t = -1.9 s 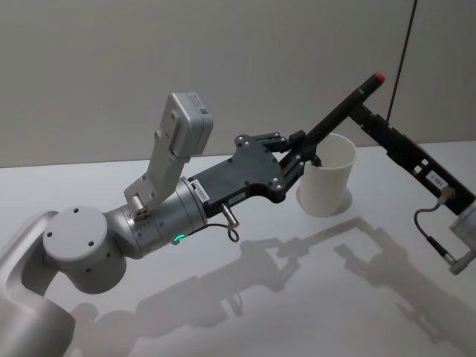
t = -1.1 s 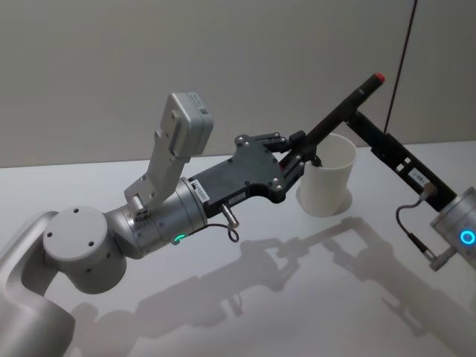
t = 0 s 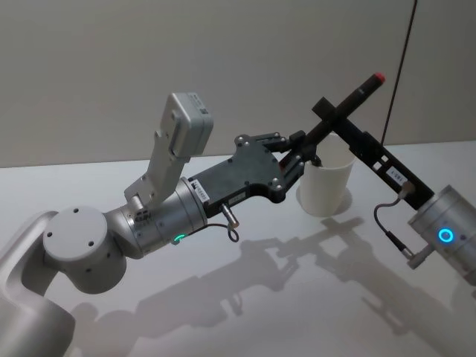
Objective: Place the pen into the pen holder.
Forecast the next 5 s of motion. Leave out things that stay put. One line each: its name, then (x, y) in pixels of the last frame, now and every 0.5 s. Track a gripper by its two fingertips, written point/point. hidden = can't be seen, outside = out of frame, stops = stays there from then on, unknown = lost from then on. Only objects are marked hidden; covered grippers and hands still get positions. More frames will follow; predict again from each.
black marker with red ends: (332, 122) (332, 122) (332, 122) (332, 122) (332, 121) (332, 122) (335, 120) (350, 116) (365, 108) (375, 100) (371, 99)
robot's left gripper: (304, 141)/(311, 150) (304, 141)/(311, 150) (304, 141)/(311, 150) (304, 141)/(311, 150) (304, 141)/(311, 150) (300, 134)/(319, 156) (292, 125)/(327, 166) stops
robot's right gripper: (319, 103)/(336, 115) (323, 101)/(340, 113) (327, 99)/(342, 111) (331, 101)/(339, 107) (336, 104)/(339, 107) (336, 104)/(339, 107) (338, 103)/(341, 106) (353, 99)/(358, 100) (365, 94)/(372, 94) (370, 89)/(379, 86) (363, 90)/(372, 86)

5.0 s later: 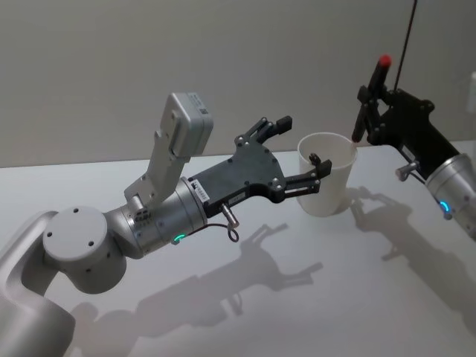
black marker with red ends: (371, 99) (357, 103) (351, 101) (342, 126) (326, 177) stops
robot's left gripper: (291, 125)/(328, 167) (291, 125)/(328, 167) (291, 125)/(328, 167) (291, 125)/(328, 167) (291, 125)/(328, 167) (291, 125)/(328, 167) (291, 125)/(328, 167) (279, 124)/(317, 163) (251, 124)/(293, 156) (222, 124)/(267, 152) (198, 126)/(246, 150)
robot's right gripper: (363, 90)/(372, 86) (349, 94)/(358, 89) (343, 93)/(353, 88) (333, 110)/(344, 104) (318, 120)/(348, 104) (317, 119)/(360, 97) (342, 105)/(387, 85) (346, 118)/(392, 99) (357, 147)/(406, 130) (366, 165)/(417, 149) (366, 165)/(417, 149)

